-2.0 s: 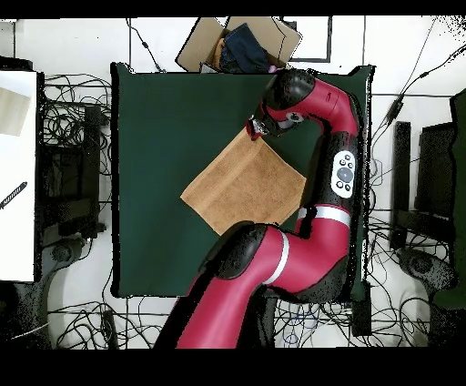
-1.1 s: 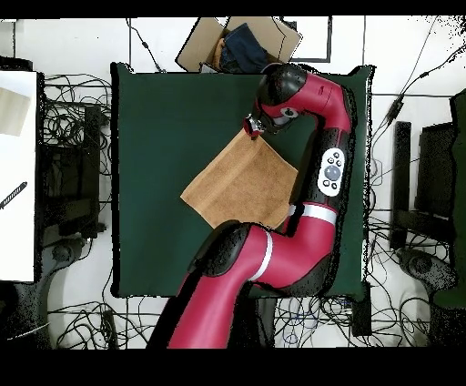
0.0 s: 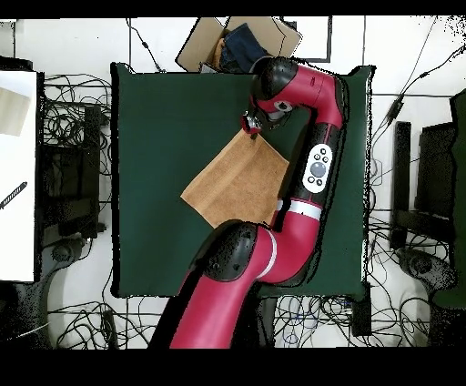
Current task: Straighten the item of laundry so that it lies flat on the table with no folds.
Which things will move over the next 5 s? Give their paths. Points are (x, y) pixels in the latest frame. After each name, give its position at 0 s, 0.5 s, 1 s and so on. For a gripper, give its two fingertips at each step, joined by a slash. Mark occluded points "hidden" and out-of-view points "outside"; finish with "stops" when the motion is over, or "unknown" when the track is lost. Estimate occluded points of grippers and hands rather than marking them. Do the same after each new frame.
tan towel: (249, 189) (249, 189) (249, 188) (249, 187) (249, 186) (249, 185) (249, 184) (250, 182) (250, 180) (250, 178) (250, 176)
gripper: (256, 138)/(256, 138) (256, 137)/(256, 137) (256, 136)/(256, 136) (255, 136)/(255, 136) (255, 135)/(255, 135) (255, 135)/(255, 135) (255, 132)/(255, 132) (254, 130)/(254, 130) (253, 128)/(253, 128) (252, 126)/(252, 126) (251, 123)/(251, 123)

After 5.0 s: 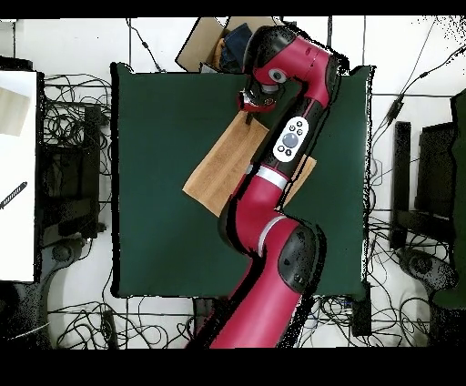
gripper: (251, 123)/(251, 123) (250, 122)/(250, 122) (249, 120)/(249, 120) (239, 118)/(250, 117) (237, 116)/(250, 114) (237, 115)/(249, 114) (237, 114)/(249, 113) (233, 107)/(245, 105) (232, 98)/(245, 96) (233, 86)/(246, 83) (231, 87)/(244, 83)

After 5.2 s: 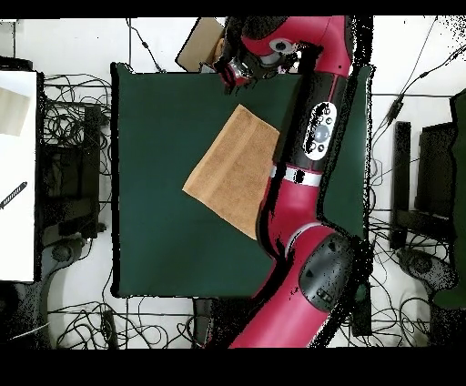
gripper: (233, 92)/(246, 87) (248, 107)/(259, 99) (252, 125)/(263, 116) (252, 141)/(262, 132) (256, 143)/(266, 133) (263, 140)/(273, 130) (267, 143)/(278, 134) (270, 143)/(281, 134) (273, 141)/(283, 133) (280, 143)/(290, 134) (288, 141)/(298, 134)

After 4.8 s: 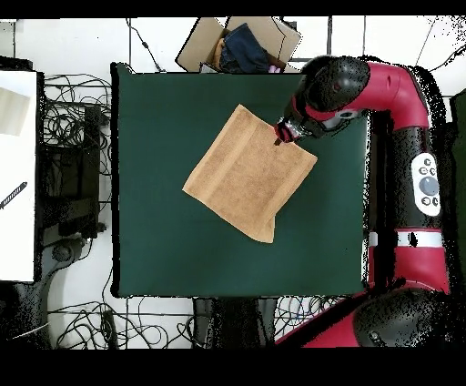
gripper: (285, 142)/(295, 134) (293, 140)/(304, 132) (299, 137)/(310, 130) (302, 139)/(312, 133) (297, 144)/(307, 137) (289, 146)/(299, 140) (285, 148)/(294, 141) stops

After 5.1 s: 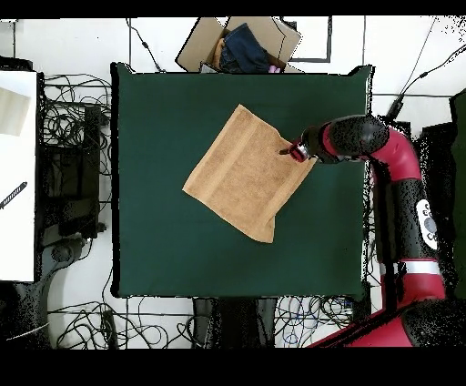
gripper: (283, 152)/(291, 143) (287, 158)/(294, 150) (287, 164)/(294, 157) (287, 164)/(294, 157) (289, 165)/(295, 158) (292, 169)/(298, 162) (296, 174)/(302, 166) (299, 177)/(305, 169) (299, 177)/(305, 169) (302, 178)/(307, 170) (321, 187)/(326, 179)

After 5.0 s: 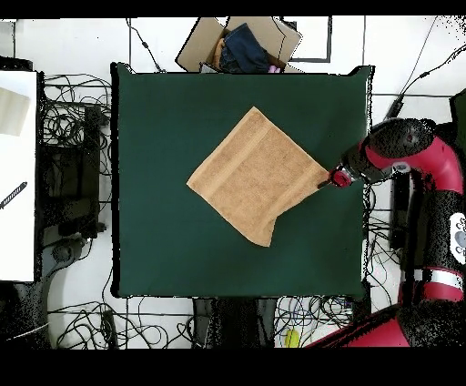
gripper: (321, 187)/(326, 179) (343, 198)/(349, 190) (349, 210)/(355, 201) (346, 208)/(353, 198) (336, 196)/(345, 184) (329, 201)/(337, 189) (324, 195)/(334, 184) (308, 195)/(319, 183) (290, 194)/(300, 182) (286, 194)/(297, 183) (292, 196)/(304, 185)

